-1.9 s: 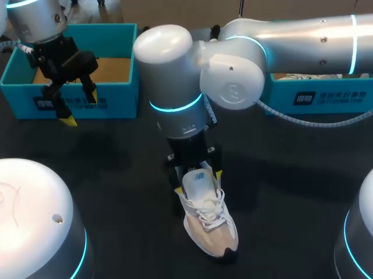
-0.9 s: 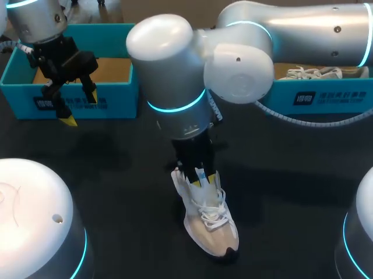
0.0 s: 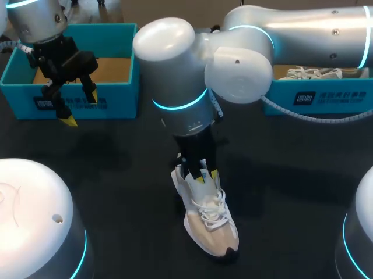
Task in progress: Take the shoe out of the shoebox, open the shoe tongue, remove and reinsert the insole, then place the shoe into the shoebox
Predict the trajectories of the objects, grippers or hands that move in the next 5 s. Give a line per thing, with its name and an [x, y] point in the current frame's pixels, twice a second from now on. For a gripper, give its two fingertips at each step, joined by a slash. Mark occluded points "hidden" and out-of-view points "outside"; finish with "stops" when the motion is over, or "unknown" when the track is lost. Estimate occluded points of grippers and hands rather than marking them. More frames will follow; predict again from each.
white and beige sneaker: [206, 205] [206, 205] [206, 205] [206, 205] [206, 205] [206, 205] [206, 205] [206, 205] [208, 196] [210, 182] [229, 158]
robot's right gripper: [204, 181]/[211, 178] [200, 179]/[206, 175] [201, 160]/[214, 143] [202, 160]/[208, 130] [201, 157]/[200, 127] [192, 160]/[187, 132] [192, 162]/[185, 137] [190, 163]/[185, 146] [188, 160]/[186, 156] [200, 136]/[200, 133] [222, 108]/[222, 104]

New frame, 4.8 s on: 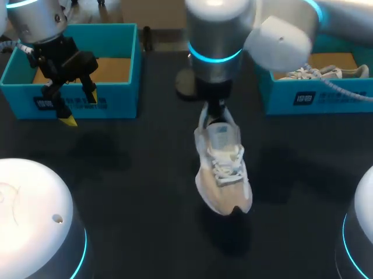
white and beige sneaker: [222, 160] [238, 154] [283, 103] [294, 93] [319, 71] [332, 53] [342, 43] [353, 32] [340, 22] [328, 17] [327, 16]
robot's right gripper: [214, 113]/[213, 109] [228, 106]/[227, 102] [268, 58]/[267, 54] [282, 45]/[281, 42] [301, 29]/[300, 26] [316, 14]/[315, 11] [326, 6]/[325, 3] outside outside [360, 2]/outside outside

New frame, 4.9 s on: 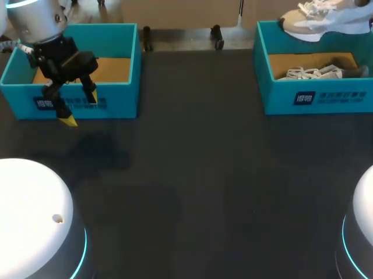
white and beige sneaker: [328, 15] [324, 17] [323, 29] [320, 36] [320, 38] [319, 41] [317, 46] [315, 51] [314, 56] stops
robot's right gripper: outside [372, 10]/outside [368, 26]/[372, 24] [365, 31]/[368, 30] [365, 31]/[368, 30] [363, 35]/[366, 34] [362, 43]/[365, 42] [356, 47]/[359, 47] [354, 52]/[357, 51] [352, 56]/[357, 55] [343, 50]/[367, 45]

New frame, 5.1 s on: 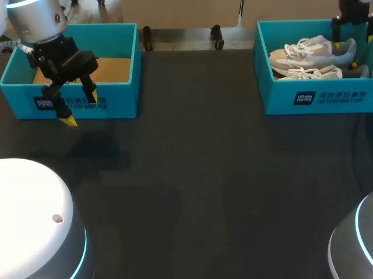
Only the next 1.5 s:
robot's right gripper: [340, 48]/[366, 42] [333, 36]/[361, 32] [332, 37]/[362, 35] [326, 54]/[357, 54]

